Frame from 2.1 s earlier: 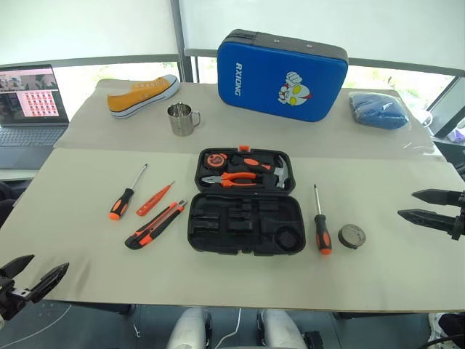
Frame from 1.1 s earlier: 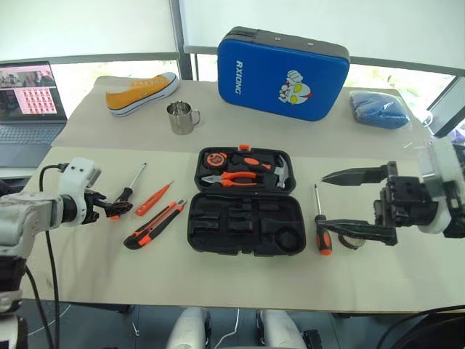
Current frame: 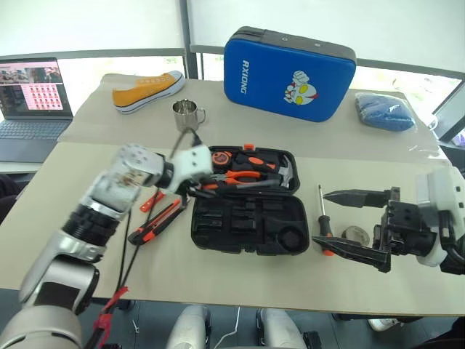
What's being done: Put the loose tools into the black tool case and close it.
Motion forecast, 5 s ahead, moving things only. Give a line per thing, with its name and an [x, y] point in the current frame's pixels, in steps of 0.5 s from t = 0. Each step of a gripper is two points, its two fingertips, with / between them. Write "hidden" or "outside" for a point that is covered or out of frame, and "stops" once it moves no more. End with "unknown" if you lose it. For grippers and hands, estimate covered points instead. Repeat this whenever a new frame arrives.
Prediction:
small black and orange screwdriver: [236, 186] [242, 199] [239, 201] [239, 198] [241, 197] [242, 196] [243, 196] [242, 197] [239, 197] stops
large black and orange screwdriver: [325, 225] [325, 225] [325, 225] [326, 225] [327, 225] [327, 225] [327, 225] [326, 225] [324, 224] [322, 223] [317, 221]
left gripper: [217, 181]/[218, 195] [225, 195]/[224, 205] [228, 197]/[227, 206] [241, 197]/[237, 201] [244, 196]/[239, 201] [248, 193]/[244, 198] [249, 194]/[246, 198] [248, 194]/[245, 199] [239, 185]/[232, 207] [239, 182]/[227, 221] [244, 183]/[234, 223]
right gripper: [323, 196]/[312, 238] [327, 194]/[313, 234] [328, 193]/[311, 233] [324, 194]/[307, 233] [326, 194]/[309, 231] [330, 197]/[312, 232] [330, 197]/[311, 230] [327, 199]/[308, 229] [365, 229]/[337, 249] [371, 242]/[339, 252] [333, 230]/[314, 235]

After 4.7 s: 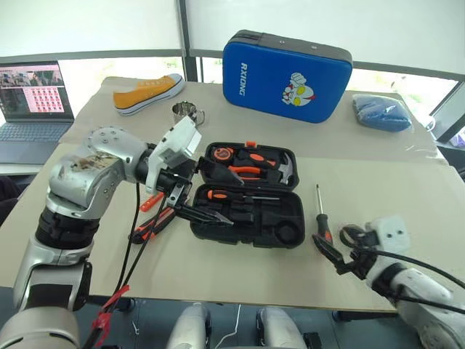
large black and orange screwdriver: [322, 223] [314, 220] [290, 201] [267, 191] [265, 203] [262, 206] stops
left gripper: [244, 183]/[233, 223] [244, 182]/[235, 223] [220, 194]/[211, 235] [198, 204]/[193, 244] [190, 186]/[193, 223] [193, 182]/[197, 220] [194, 182]/[197, 220] [196, 182]/[199, 219] [149, 199]/[161, 228] [68, 227]/[94, 250] [127, 182]/[147, 199]
right gripper: [343, 228]/[312, 235] [326, 232]/[315, 235] [307, 205]/[301, 214] [286, 188]/[284, 201] [283, 198]/[285, 212] [280, 187]/[279, 217] [264, 196]/[263, 208] [255, 201]/[254, 206] [264, 180]/[262, 196] [267, 174]/[270, 215] [259, 186]/[259, 230]

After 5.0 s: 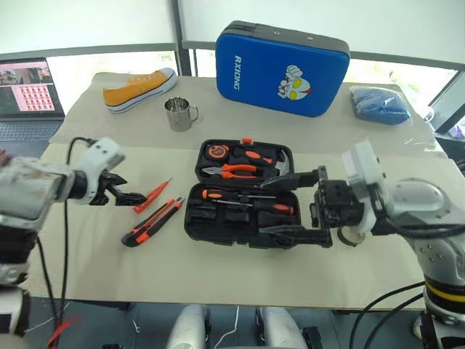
orange voltage tester pen: [152, 197] [150, 195] [180, 200] [209, 205] [227, 208] stops
left gripper: [127, 182]/[147, 199] [142, 188]/[152, 199] [172, 194]/[177, 204] [202, 201]/[202, 209] [221, 205]/[218, 211] [223, 204]/[220, 209] [225, 204]/[223, 208] stops
right gripper: [259, 186]/[259, 230] [263, 188]/[256, 233] [273, 193]/[264, 234] [283, 198]/[271, 235] [288, 198]/[274, 232] [287, 196]/[272, 230] stops

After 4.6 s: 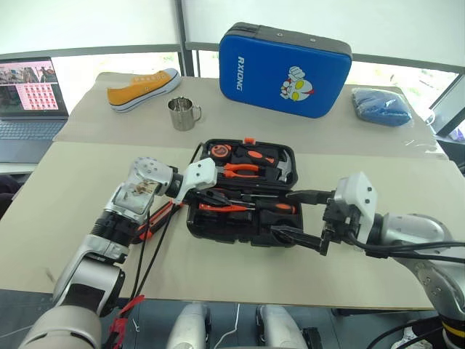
orange and black utility knife: [156, 220] [155, 221] [154, 221] [154, 221] [154, 221] [154, 221] [154, 221] [154, 221] [154, 218] [152, 203] [191, 187]
left gripper: [232, 203]/[229, 207] [228, 203]/[225, 207] [223, 203]/[220, 207] [226, 202]/[223, 206] [228, 205]/[223, 210] [221, 206]/[217, 211] [191, 192]/[193, 201] [151, 199]/[161, 215] [135, 208]/[148, 230] [140, 200]/[150, 214] [180, 187]/[180, 203]
right gripper: [286, 196]/[270, 228] [286, 196]/[271, 228] [286, 196]/[271, 228] [287, 196]/[271, 227] [288, 196]/[272, 226] [288, 196]/[272, 227] [286, 197]/[273, 230] [274, 200]/[267, 238] [265, 206]/[261, 247] [271, 205]/[264, 245] [277, 206]/[270, 248]

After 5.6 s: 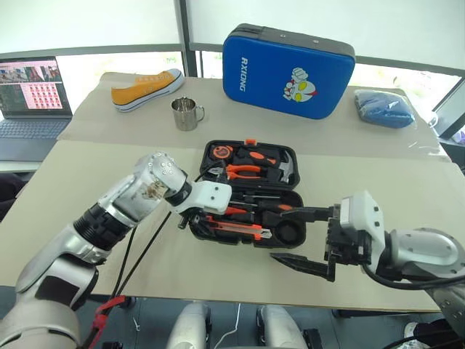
left gripper: [217, 222]/[214, 235] [219, 220]/[217, 233] [225, 216]/[221, 222] [228, 215]/[224, 218] [225, 215]/[221, 220] [233, 205]/[230, 209] [228, 218]/[224, 222] [230, 219]/[226, 223] [236, 204]/[232, 216] [232, 191]/[231, 216] [229, 178]/[229, 217]
right gripper: [280, 214]/[270, 254] [280, 213]/[269, 253] [279, 209]/[269, 248] [280, 206]/[269, 245] [280, 204]/[268, 242] [279, 206]/[267, 244] [279, 207]/[268, 244] [280, 207]/[268, 244] [296, 211]/[283, 244] [322, 222]/[307, 249] [347, 233]/[332, 253]

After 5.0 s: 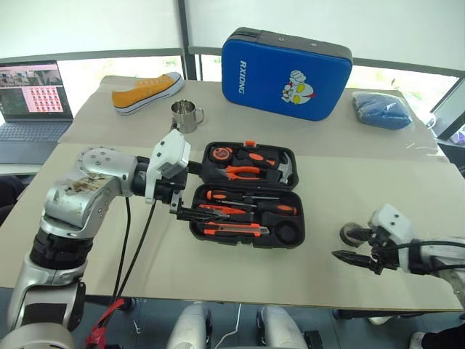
small black and orange screwdriver: [238, 196] [238, 196] [238, 196] [238, 196] [238, 196] [238, 196] [235, 209] [234, 230] [233, 235] stops
large black and orange screwdriver: [262, 207] [262, 207] [262, 207] [262, 207] [262, 207] [262, 207] [261, 220] [260, 244] [260, 249] stops
orange voltage tester pen: [224, 210] [224, 210] [224, 210] [224, 210] [224, 210] [224, 210] [220, 224] [217, 248] [217, 253] stops
orange and black utility knife: [232, 230] [232, 230] [232, 230] [232, 230] [232, 230] [232, 230] [230, 245] [227, 272] [227, 278] stops
roll of black tape: [353, 235] [325, 231] [290, 225] [289, 231] [288, 233] [288, 233] [288, 248] [290, 275] [291, 281] stops
black tool case: [248, 196] [248, 196] [248, 196] [248, 196] [248, 196] [248, 196] [245, 208] [244, 232] [244, 237] stops
left gripper: [229, 178]/[229, 217] [229, 178]/[229, 217] [228, 177]/[229, 217] [226, 177]/[228, 217] [188, 187]/[192, 206] [187, 195]/[187, 201] [186, 217]/[185, 223] [181, 242]/[180, 248] [160, 215]/[169, 227] [196, 194]/[198, 200] [198, 197]/[199, 201]
right gripper: [347, 233]/[332, 253] [320, 230]/[310, 241] [283, 227]/[279, 234] [284, 220]/[280, 243] [308, 203]/[304, 214] [307, 200]/[306, 205] [305, 225]/[305, 230] [308, 251]/[308, 258] [319, 227]/[311, 244] [307, 204]/[291, 215] [296, 204]/[292, 209]

